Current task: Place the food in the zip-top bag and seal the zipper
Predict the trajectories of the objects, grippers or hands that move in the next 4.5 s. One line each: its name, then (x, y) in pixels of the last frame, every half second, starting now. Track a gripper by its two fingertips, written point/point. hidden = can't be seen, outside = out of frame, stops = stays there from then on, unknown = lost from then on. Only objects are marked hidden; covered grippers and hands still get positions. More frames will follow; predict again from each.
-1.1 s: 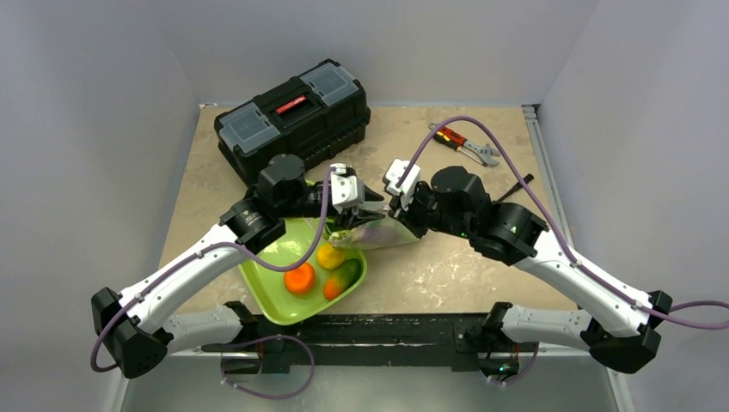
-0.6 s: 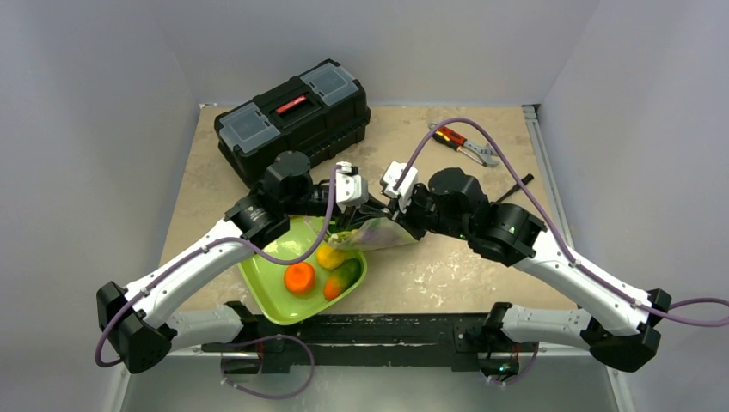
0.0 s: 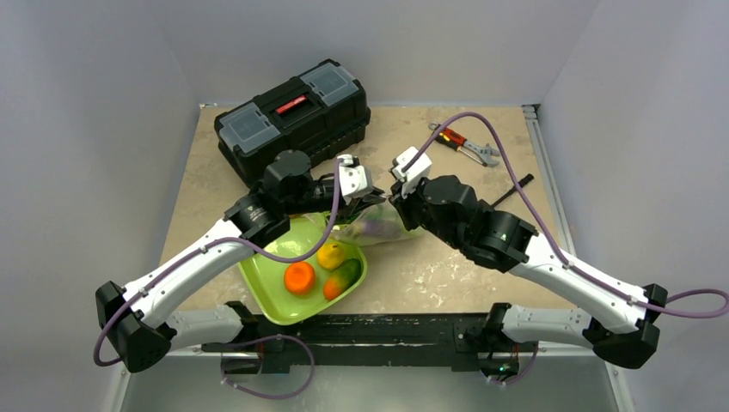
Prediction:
clear zip-top bag with vegetables: (376, 225) (400, 207) (418, 208) (416, 203) (414, 165) (394, 128) (415, 188) (424, 202) stops
robot's left gripper: (384, 195)/(385, 198) (379, 190)/(379, 193) (366, 187)/(367, 190) (360, 184)/(361, 187) (312, 135)/(345, 168) (295, 124)/(334, 151) (298, 125)/(336, 152) (295, 127)/(334, 153) (236, 132)/(285, 150) (190, 169)/(239, 180)
robot's right gripper: (393, 195)/(394, 194) (441, 175)/(442, 175) (475, 173)/(477, 173) (472, 170)/(474, 170) (434, 100)/(435, 100) (428, 134)/(430, 134) (452, 183)/(457, 183) (481, 165)/(520, 174) (514, 163)/(557, 165) (541, 167)/(586, 169)

